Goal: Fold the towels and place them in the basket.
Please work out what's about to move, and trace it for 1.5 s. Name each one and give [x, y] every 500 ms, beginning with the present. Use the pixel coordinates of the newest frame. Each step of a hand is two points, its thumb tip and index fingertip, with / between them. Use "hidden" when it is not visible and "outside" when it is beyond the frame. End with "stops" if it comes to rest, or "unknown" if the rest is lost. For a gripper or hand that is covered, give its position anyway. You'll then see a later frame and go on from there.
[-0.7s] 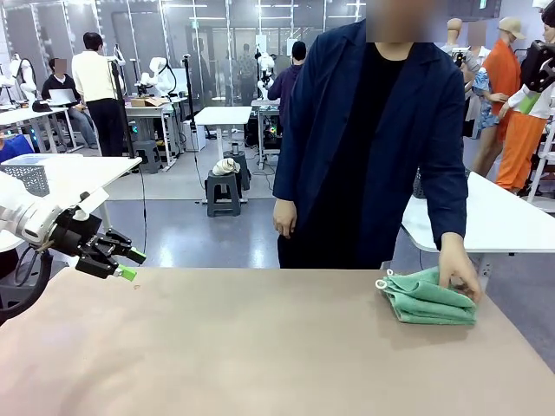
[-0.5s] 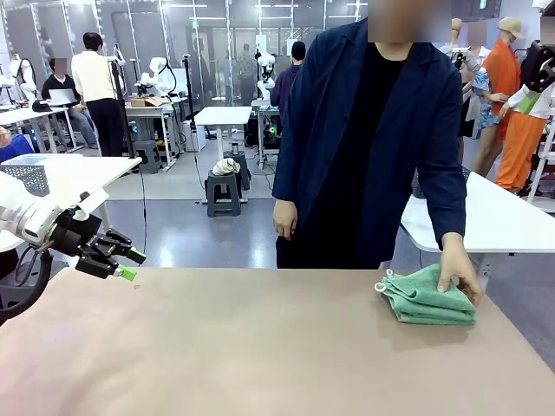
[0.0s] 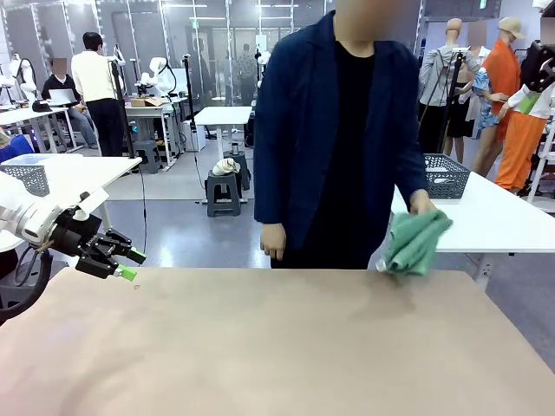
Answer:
folded green towels: [415, 243] [404, 191] [421, 179] [435, 170]
hand on the left: [280, 259]/[274, 258] [297, 275]/[290, 279] [327, 253]/[329, 256] [350, 236]/[359, 238]
hand on the right: [414, 214]/[428, 220] [408, 174]/[412, 169] [419, 168]/[422, 167] [428, 163]/[430, 166]

